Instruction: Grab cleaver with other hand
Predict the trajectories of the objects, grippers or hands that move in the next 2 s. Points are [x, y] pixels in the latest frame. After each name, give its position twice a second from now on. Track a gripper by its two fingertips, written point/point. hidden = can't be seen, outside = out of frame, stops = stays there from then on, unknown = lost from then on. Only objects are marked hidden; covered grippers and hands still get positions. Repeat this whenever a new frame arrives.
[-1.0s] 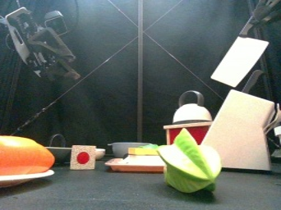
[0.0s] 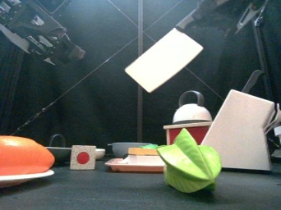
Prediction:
white cleaver with gray handle: [169, 54] [159, 51] [148, 48] [148, 46] [156, 48]
robot's left gripper: [80, 46]/[50, 20] [99, 38]/[73, 13] [123, 63]/[104, 39] [121, 67]/[107, 42] [117, 59]/[113, 51]
robot's right gripper: [196, 4]/[192, 17] outside/[178, 10] outside/[178, 11] outside/[179, 9] [188, 6]/[185, 17]

